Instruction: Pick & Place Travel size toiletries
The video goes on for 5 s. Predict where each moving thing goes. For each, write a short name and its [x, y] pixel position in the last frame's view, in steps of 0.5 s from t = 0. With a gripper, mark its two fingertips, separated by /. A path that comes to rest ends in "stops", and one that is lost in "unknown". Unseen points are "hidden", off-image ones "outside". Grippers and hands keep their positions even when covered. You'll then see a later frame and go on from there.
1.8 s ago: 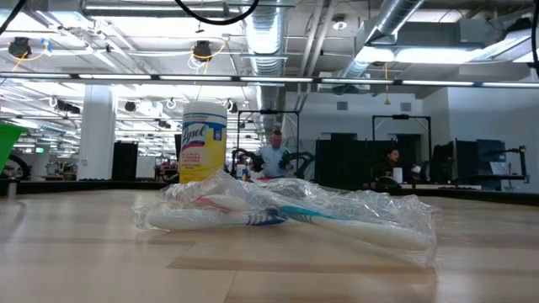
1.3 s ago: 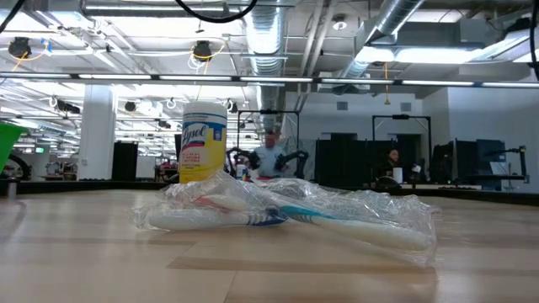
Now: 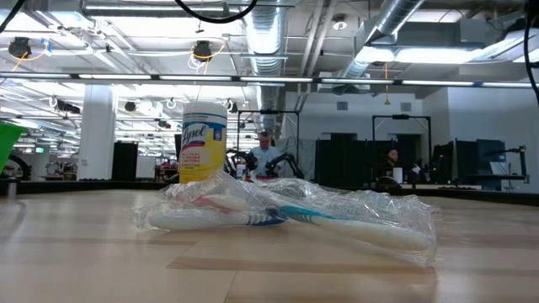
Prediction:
robot's left gripper: outside outside outside outside outside outside outside outside [272, 81]/[283, 62] [216, 123]/[227, 109] [189, 154]/[208, 140]

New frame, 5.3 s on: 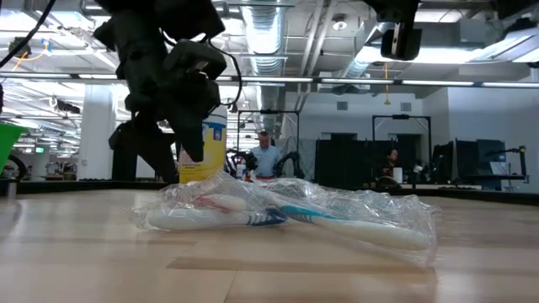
wrapped teal and white toothbrush: [339, 221] [339, 221] [339, 221] [340, 222] [342, 222] [348, 223] [376, 228] [389, 230] [392, 230] stops
wrapped navy and white toothbrush: [219, 218] [219, 218] [219, 218] [219, 219] [220, 219] [221, 221] [227, 225] [230, 228] stops
wrapped red and white toothbrush: [212, 200] [212, 200] [215, 200] [216, 201] [217, 201] [220, 201] [228, 203] [231, 204] stops
robot's left gripper: [176, 182]/[200, 162] [176, 194]/[195, 174] [194, 187]/[211, 168] [195, 187]/[211, 168] [191, 205]/[208, 189] [198, 201]/[205, 193] [192, 197]/[192, 197] [192, 193]/[192, 193] [251, 136]/[251, 136] [268, 107]/[268, 107] [283, 80]/[283, 80]
robot's right gripper: outside outside outside outside outside outside outside outside outside/[342, 23] [355, 11]/[353, 32] [359, 9]/[354, 33]

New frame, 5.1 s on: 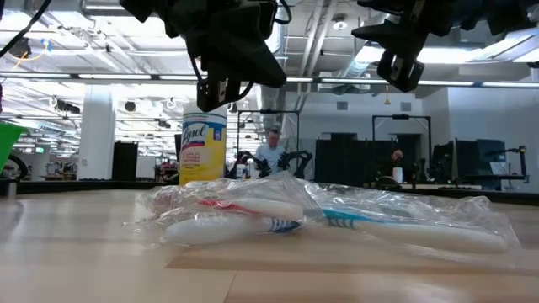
robot's left gripper: [283, 86]/[283, 86] [266, 150]/[266, 150] [241, 182]/[241, 182] [248, 178]/[248, 178] [262, 174]/[262, 174] [259, 203]/[259, 203] [256, 221]/[256, 221] stops
robot's right gripper: [359, 8]/[354, 35] [374, 40]/[370, 67] [369, 73]/[363, 98] [364, 128]/[358, 142] [359, 144]/[355, 153] [362, 150]/[358, 157] [364, 151]/[359, 157] [361, 174]/[355, 175] [360, 180]/[346, 174] [363, 203]/[344, 186] [360, 202]/[337, 185]

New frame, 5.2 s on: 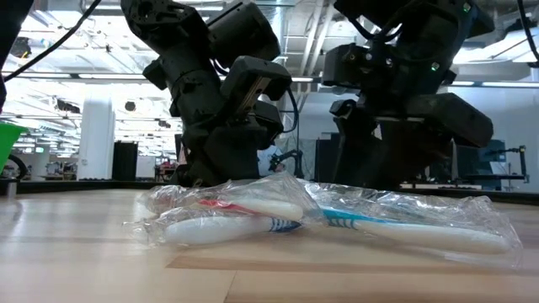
plastic-wrapped black comb: hidden hidden hidden hidden hidden [340, 164] [338, 143] [333, 137] [325, 137] [318, 139] [314, 140]
robot's left gripper: [256, 218]/[256, 218] [256, 217]/[256, 217] [258, 213]/[258, 213] [258, 211]/[258, 211] [272, 183]/[272, 183] [295, 69]/[295, 69] [251, 92]/[254, 82] [272, 141]/[286, 107] [286, 123]/[305, 92] [289, 142]/[307, 115] [294, 166]/[315, 142]
robot's right gripper: [362, 205]/[337, 187] [365, 228]/[342, 207] [353, 220]/[341, 209] [349, 216]/[344, 211] [343, 189]/[343, 188] [365, 154]/[365, 154] [342, 85]/[342, 85] [334, 86]/[334, 86] [324, 89]/[324, 89] [318, 94]/[318, 94] [307, 90]/[307, 90]

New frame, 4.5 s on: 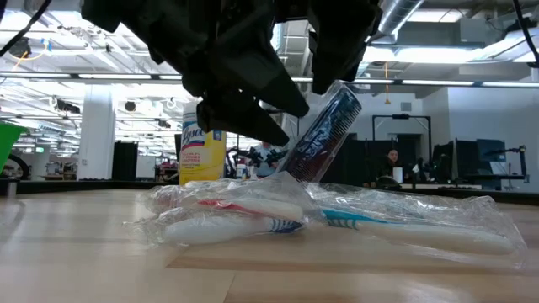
plastic-wrapped black comb: [318, 139] [314, 140] [311, 141] [307, 142] [285, 98] [184, 52] [52, 26] hidden hidden hidden hidden
robot's left gripper: [289, 142]/[307, 115] [294, 166]/[315, 142] [308, 151]/[311, 146] [307, 151]/[308, 150] [302, 94]/[303, 93] [204, 55]/[205, 54] [25, 21]/[26, 20] outside outside outside outside
robot's right gripper: [318, 94]/[318, 94] [307, 90]/[307, 90] [307, 90]/[307, 90] [312, 52]/[311, 66] outside outside outside outside outside outside outside

